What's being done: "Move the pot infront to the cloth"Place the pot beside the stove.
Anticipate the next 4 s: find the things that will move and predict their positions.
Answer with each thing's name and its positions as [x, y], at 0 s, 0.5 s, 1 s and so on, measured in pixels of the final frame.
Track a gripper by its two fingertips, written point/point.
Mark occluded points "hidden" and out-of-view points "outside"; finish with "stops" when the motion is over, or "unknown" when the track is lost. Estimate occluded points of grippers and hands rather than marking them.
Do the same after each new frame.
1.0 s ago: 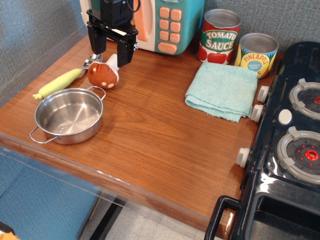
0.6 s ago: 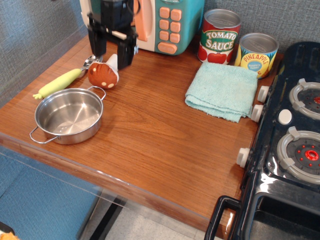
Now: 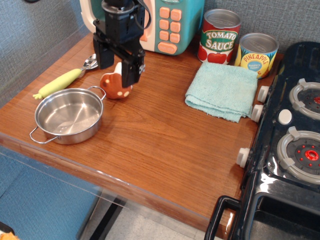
steel pot with two handles: [69, 116] [69, 116] [69, 116] [71, 117] [70, 121] [92, 127] [137, 143] [144, 147] [146, 148]
red-brown plush mushroom: [117, 83] [118, 83] [118, 83] [120, 83] [123, 83] stops
black robot gripper: [105, 67]/[128, 86] [94, 98]/[118, 118] [86, 118]/[111, 139] [91, 128]/[110, 144] [89, 137]/[98, 143] [111, 150]/[118, 155] [150, 170]/[157, 176] [158, 163]/[169, 177] [143, 134]/[174, 160]

